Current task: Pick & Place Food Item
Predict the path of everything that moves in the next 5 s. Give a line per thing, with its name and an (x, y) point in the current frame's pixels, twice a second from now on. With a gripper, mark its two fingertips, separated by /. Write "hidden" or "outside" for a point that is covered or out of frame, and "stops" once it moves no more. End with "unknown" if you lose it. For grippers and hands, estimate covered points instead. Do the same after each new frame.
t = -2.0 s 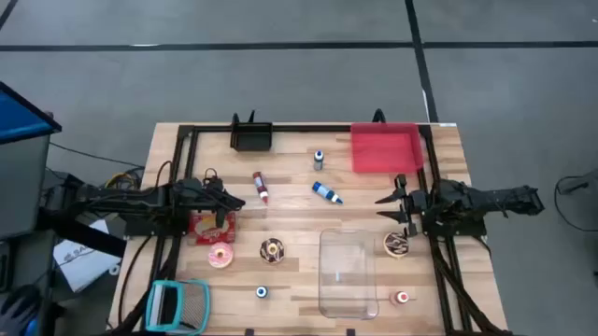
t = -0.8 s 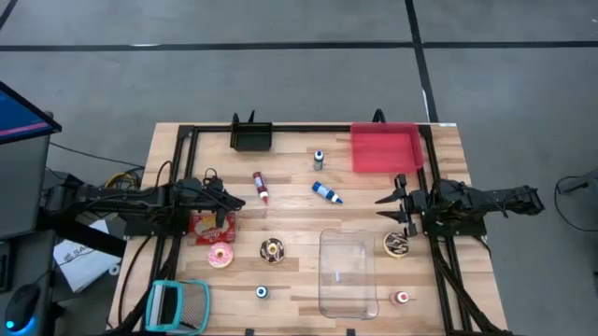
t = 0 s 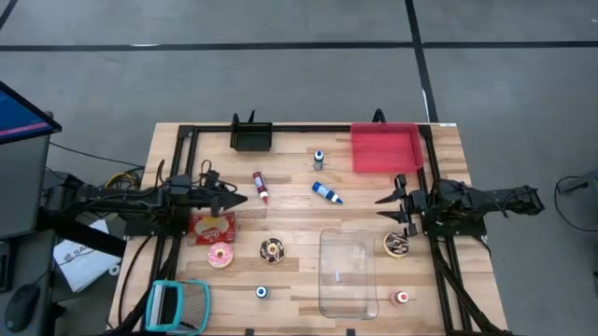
dark red bottle with white cap: (261, 188) (261, 188) (261, 188) (261, 188) (261, 188) (261, 188) hidden hidden hidden (299, 206) (339, 229)
robot's left gripper: (248, 199)/(248, 199) (244, 201)/(244, 201) (234, 179)/(234, 180) (263, 198)/(264, 204) (254, 205)/(248, 215) (264, 192)/(255, 201) (272, 192)/(263, 200) (271, 191)/(263, 198) (276, 187)/(272, 192) (304, 197)/(302, 206) (348, 221)/(348, 229)
robot's right gripper: (377, 212)/(375, 203) (375, 205)/(375, 196) (380, 200)/(378, 193) (401, 173)/(396, 170) (404, 171)/(398, 169) (411, 169)/(404, 166) (414, 168)/(407, 164) (414, 167)/(407, 164) (412, 168)/(405, 165) (410, 168)/(404, 165) (405, 173)/(399, 170)

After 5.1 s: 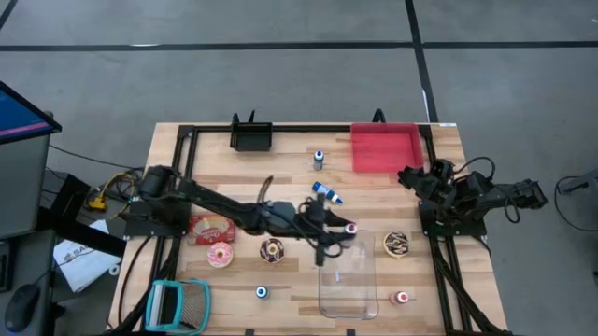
dark red bottle with white cap: (349, 234) (348, 252) (346, 267) (341, 266) (335, 264) stops
robot's left gripper: (356, 223)/(357, 232) (361, 251)/(362, 259) (350, 260)/(353, 269) (344, 254)/(348, 262) (345, 250)/(350, 260) (305, 245)/(308, 257) (265, 310)/(263, 325) (269, 299)/(270, 314) (268, 296)/(268, 311) (267, 294)/(269, 309) (270, 292)/(272, 306)
robot's right gripper: (406, 177)/(399, 174) (408, 190)/(401, 188) (409, 194)/(401, 191) (403, 200)/(396, 197) (401, 202)/(394, 198) (401, 200)/(394, 197) (408, 199)/(401, 195) (401, 215)/(393, 211) (392, 271)/(391, 266) (409, 307)/(409, 301) (414, 302)/(416, 295)

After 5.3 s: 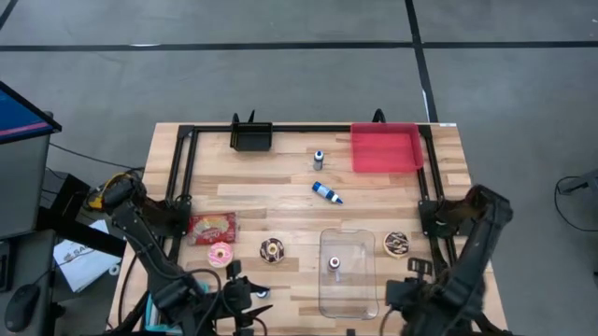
robot's left gripper: (270, 291)/(272, 306) (272, 299)/(274, 314) (274, 298)/(276, 313) (271, 288)/(273, 303) (272, 281)/(274, 297) (272, 281)/(274, 297) (271, 280)/(273, 295) stops
robot's right gripper: (402, 304)/(403, 296) (400, 294)/(404, 281) (403, 306)/(412, 291) (402, 304)/(410, 290) (397, 304)/(404, 291) (401, 303)/(405, 295) (403, 299)/(407, 293) (374, 269)/(377, 262) (361, 257)/(363, 250) (353, 256)/(355, 249) (351, 261)/(353, 255)

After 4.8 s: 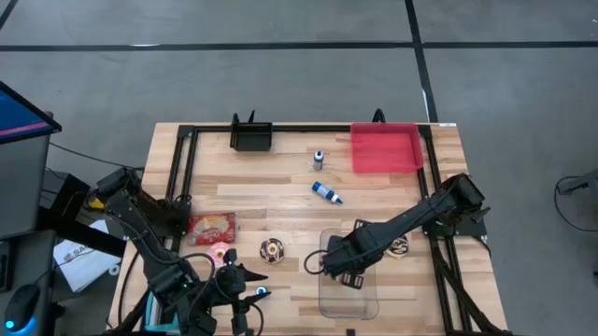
robot's left gripper: (268, 278)/(271, 293) (268, 279)/(271, 293) (268, 279)/(271, 293) (268, 279)/(271, 293) (263, 288)/(264, 302) (259, 290)/(257, 306) (263, 286)/(261, 305) (267, 284)/(266, 297) (266, 285)/(266, 298) (264, 284)/(265, 298) (263, 286)/(264, 294)
robot's right gripper: (353, 260)/(355, 253) (349, 263)/(351, 256) (351, 265)/(353, 258) (350, 268)/(353, 257) (359, 268)/(363, 256) (388, 272)/(394, 261) (396, 275)/(403, 265) (398, 276)/(404, 266) stops

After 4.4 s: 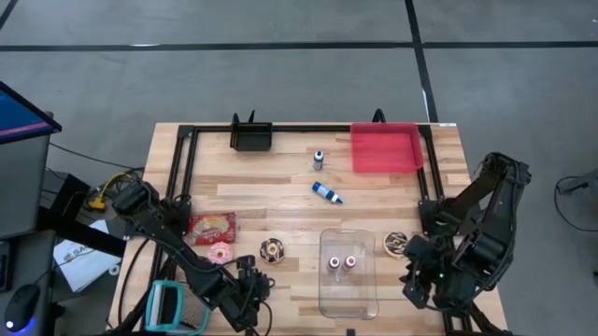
blue bottle with white cap: hidden hidden (276, 287) hidden hidden hidden hidden hidden (340, 287) (352, 294) (349, 295)
robot's left gripper: (264, 284)/(265, 299) (263, 286)/(263, 295) (285, 272)/(285, 280) (324, 267)/(323, 275) (334, 279)/(333, 288) (335, 280)/(334, 288) (335, 280)/(333, 288) (332, 279)/(331, 287) (334, 278)/(333, 288) (338, 281)/(336, 291) (323, 182)/(331, 192)
robot's right gripper: (401, 279)/(407, 269) (401, 279)/(407, 269) (400, 279)/(406, 269) (401, 274)/(407, 264) (402, 272)/(408, 263) (401, 271)/(407, 261) (401, 271)/(407, 262) (400, 270)/(406, 261) (400, 271)/(406, 261) (400, 271)/(406, 262) (395, 259)/(402, 250)

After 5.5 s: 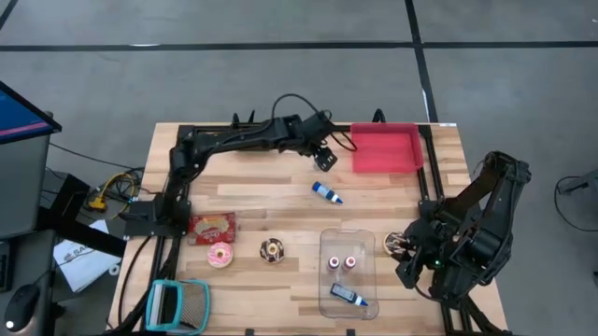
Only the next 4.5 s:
blue bottle with white cap: hidden hidden (314, 165) (313, 166) (313, 166) (314, 166) (315, 166) (313, 167) (307, 168) (302, 169)
robot's left gripper: (321, 147)/(329, 156) (317, 148)/(325, 158) (313, 152)/(316, 155) (314, 162)/(313, 171) (316, 160)/(311, 172) (317, 156)/(312, 168) (321, 157)/(316, 169) (320, 162)/(315, 174) (313, 164)/(309, 175) (314, 165)/(310, 177)

